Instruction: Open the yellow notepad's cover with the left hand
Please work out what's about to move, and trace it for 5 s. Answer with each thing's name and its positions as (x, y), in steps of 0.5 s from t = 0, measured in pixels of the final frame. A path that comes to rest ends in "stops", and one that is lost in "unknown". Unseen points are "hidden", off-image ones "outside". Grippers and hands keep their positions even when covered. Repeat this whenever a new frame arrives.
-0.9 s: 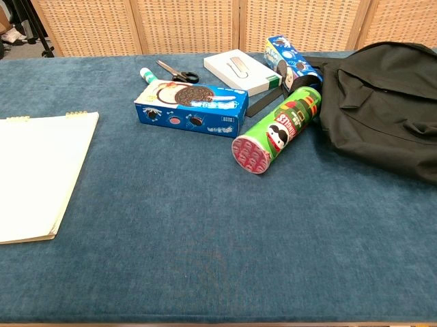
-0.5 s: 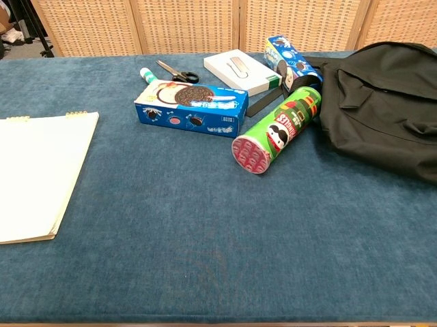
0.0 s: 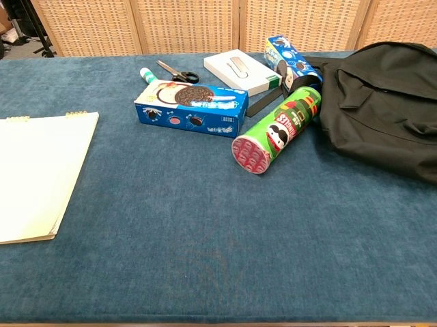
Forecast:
yellow spiral notepad: (33, 174) (33, 174) (33, 174) (33, 174) (33, 174) (34, 172) (34, 172) (34, 172) (33, 178) (31, 198) (30, 221)

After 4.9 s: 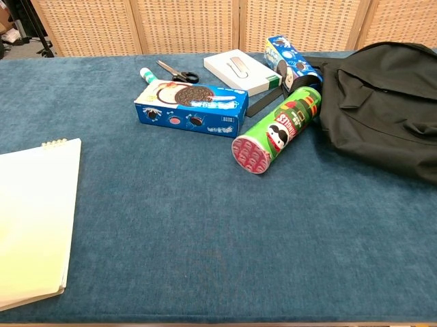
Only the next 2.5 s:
yellow spiral notepad: (29, 222) (30, 217) (31, 167) (31, 154) (33, 181) (33, 183)

